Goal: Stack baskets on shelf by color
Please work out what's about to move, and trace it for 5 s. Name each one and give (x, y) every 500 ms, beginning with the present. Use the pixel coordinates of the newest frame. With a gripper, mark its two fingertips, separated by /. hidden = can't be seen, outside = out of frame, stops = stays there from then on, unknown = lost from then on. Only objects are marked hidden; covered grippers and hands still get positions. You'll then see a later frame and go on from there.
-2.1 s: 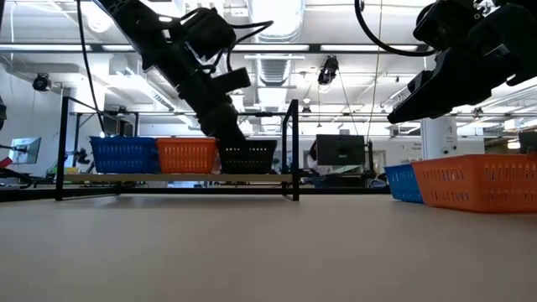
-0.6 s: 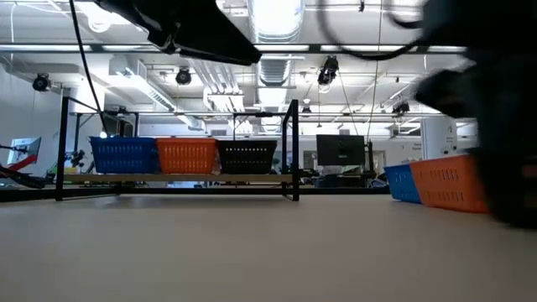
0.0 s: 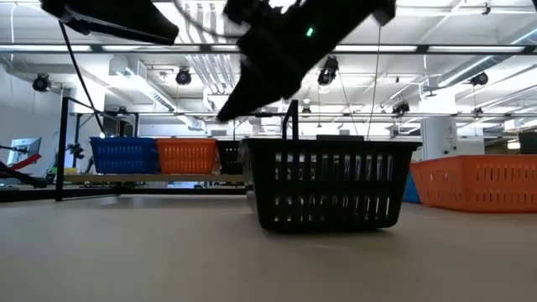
black plastic basket: (329, 185) (329, 185) (329, 185) (329, 185) (329, 185) (318, 180) (317, 177) (248, 172) (237, 93) (249, 111) (251, 129)
robot's left gripper: (176, 38)/(178, 33) (219, 84)/(225, 76) (308, 129)/(310, 123) (242, 131)/(231, 125) (220, 173)/(230, 165) (224, 159)/(250, 144) (240, 175)/(262, 164) (248, 168)/(249, 168) (230, 60)/(230, 60) (236, 96)/(236, 96) (237, 107)/(239, 106)
robot's right gripper: (218, 113)/(218, 113) (378, 113)/(377, 113) (415, 104)/(415, 104) (415, 125)/(415, 125) (415, 130)/(415, 130) stops

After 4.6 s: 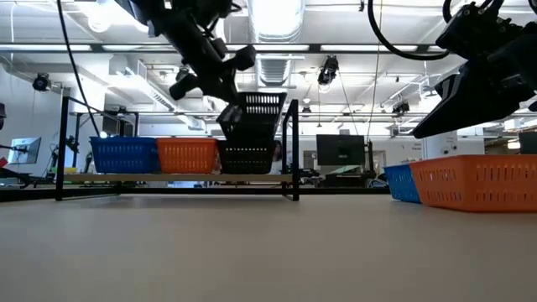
black plastic basket: (252, 120) (250, 131) (249, 143) (249, 146) (248, 150) stops
blue plastic basket: (426, 183) (426, 183) (426, 183) (426, 183) (426, 183) (426, 183) (424, 182) (422, 181) (395, 166) (308, 124) (194, 155)
orange plastic basket: (482, 183) (482, 183) (482, 183) (482, 183) (482, 183) (482, 183) (481, 183) (481, 183) (495, 183) (505, 183) (505, 183)
robot's left gripper: (237, 102)/(237, 102) (236, 107)/(240, 106) (235, 93)/(246, 88) (248, 109)/(256, 104) (242, 107)/(251, 105) (271, 78)/(278, 69) (262, 119)/(272, 116) (260, 123)/(269, 121) (235, 38)/(242, 24) outside outside
robot's right gripper: (413, 131)/(413, 131) (413, 131)/(413, 131) (414, 131)/(414, 131) (413, 130)/(413, 130) (414, 131)/(414, 131) (411, 119)/(411, 119) (393, 143)/(397, 144) (378, 169)/(384, 167) (375, 171)/(375, 171) (296, 84)/(296, 84) (144, 131)/(144, 131)

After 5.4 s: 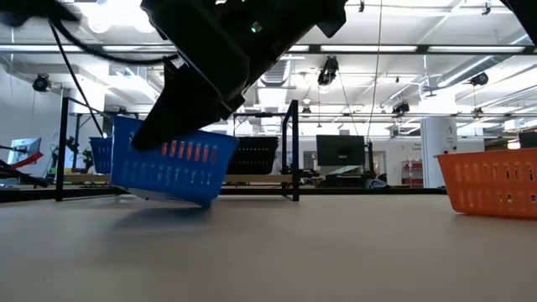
blue plastic basket: (172, 162) (180, 163) (185, 166) (185, 164) (164, 162) (171, 151) (160, 110) (141, 88) (130, 122) (122, 139) (118, 147)
robot's left gripper: (74, 6)/outside (65, 111)/(30, 123) (137, 135)/(112, 146) (136, 165)/(122, 172) (109, 177)/(109, 177) (127, 162)/(126, 162) (193, 68)/(193, 68) (156, 82)/(156, 82) (155, 122)/(155, 122) (146, 133)/(146, 133) (148, 129)/(157, 131)
robot's right gripper: (142, 140)/(142, 140) (155, 150)/(155, 150) (156, 153)/(156, 153) (156, 154)/(156, 154) (164, 141)/(161, 136) (236, 66)/(226, 63) (352, 33)/(345, 32) (372, 67)/(366, 66) (367, 80)/(363, 78) stops

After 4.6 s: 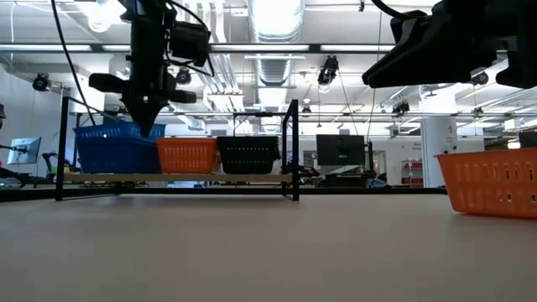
blue plastic basket: (120, 142) (118, 148) (117, 151) (117, 152) (120, 152) (124, 152) stops
robot's left gripper: (143, 135)/(143, 135) (153, 124)/(164, 125) (125, 118)/(116, 119) (121, 135)/(109, 137) (143, 145)/(137, 146) (143, 147)/(136, 149) (133, 118)/(122, 121) (256, 74)/(252, 70) (323, 110)/(325, 113) (287, 56)/(287, 63) (277, 51)/(275, 58)
robot's right gripper: (367, 78)/(363, 77) (367, 78)/(364, 76) (367, 78)/(363, 76) (366, 74)/(362, 73) (366, 74)/(362, 73) (366, 74)/(362, 73) (396, 66)/(393, 67) (526, 94)/(510, 101) outside (530, 155)/(527, 155) (517, 149)/(512, 153)

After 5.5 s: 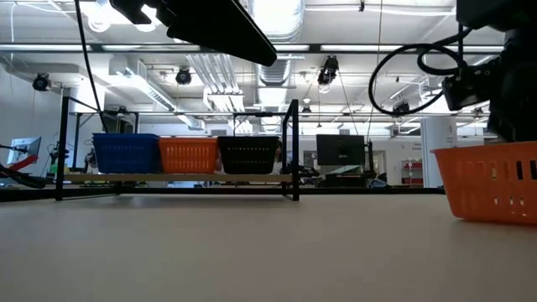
black plastic basket: (248, 154) (248, 154) (229, 154) stops
blue plastic basket: (127, 153) (127, 153) (112, 153) stops
orange plastic basket: (507, 182) (403, 153) (291, 128) (258, 113) (251, 106) (244, 78) (218, 68) (191, 58) (184, 116) (176, 140) (171, 150)
wooden shelf with black metal frame: (178, 155) (178, 155) (160, 156) stops
blue plastic basket: (128, 156) (128, 156) (112, 157) stops
orange plastic basket: (188, 155) (188, 155) (173, 156) stops
black plastic basket: (247, 157) (247, 157) (229, 158) stops
robot's left gripper: (272, 54)/(272, 60) (276, 45)/(276, 53) (288, 33)/(283, 43) (257, 90)/(249, 97) (255, 96)/(254, 96) (250, 63)/(250, 63) outside (192, 39)/(192, 39) (184, 118)/(184, 118) (178, 130)/(178, 131) (178, 129)/(175, 129)
robot's right gripper: (522, 181)/(516, 183) (407, 149)/(407, 149) (268, 130)/(268, 130) (251, 122)/(251, 122) (251, 113)/(251, 113) (247, 42)/(245, 53) (349, 73)/(341, 83) (400, 106)/(390, 114) (372, 128)/(365, 134) (360, 170)/(352, 171) (360, 160)/(355, 161)

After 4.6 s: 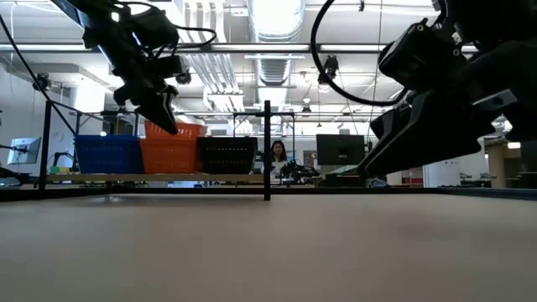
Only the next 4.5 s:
orange plastic basket: (175, 141) (170, 153) stops
robot's left gripper: (176, 132)/(175, 132) (178, 129)/(175, 128) (189, 99)/(189, 99) (163, 63)/(163, 62) (228, 69)/(228, 66) (253, 57)/(253, 57) (179, 53)/(179, 53) (141, 60)/(141, 60) (138, 88)/(138, 88) (135, 89)/(135, 89)
robot's right gripper: (362, 169)/(354, 170) (360, 160)/(355, 161) (319, 146)/(320, 147) (282, 129)/(286, 130) (346, 111)/(343, 114) (401, 89)/(401, 89) (425, 77)/(425, 77) (428, 73)/(428, 73) (424, 75)/(424, 75) (428, 76)/(428, 76)

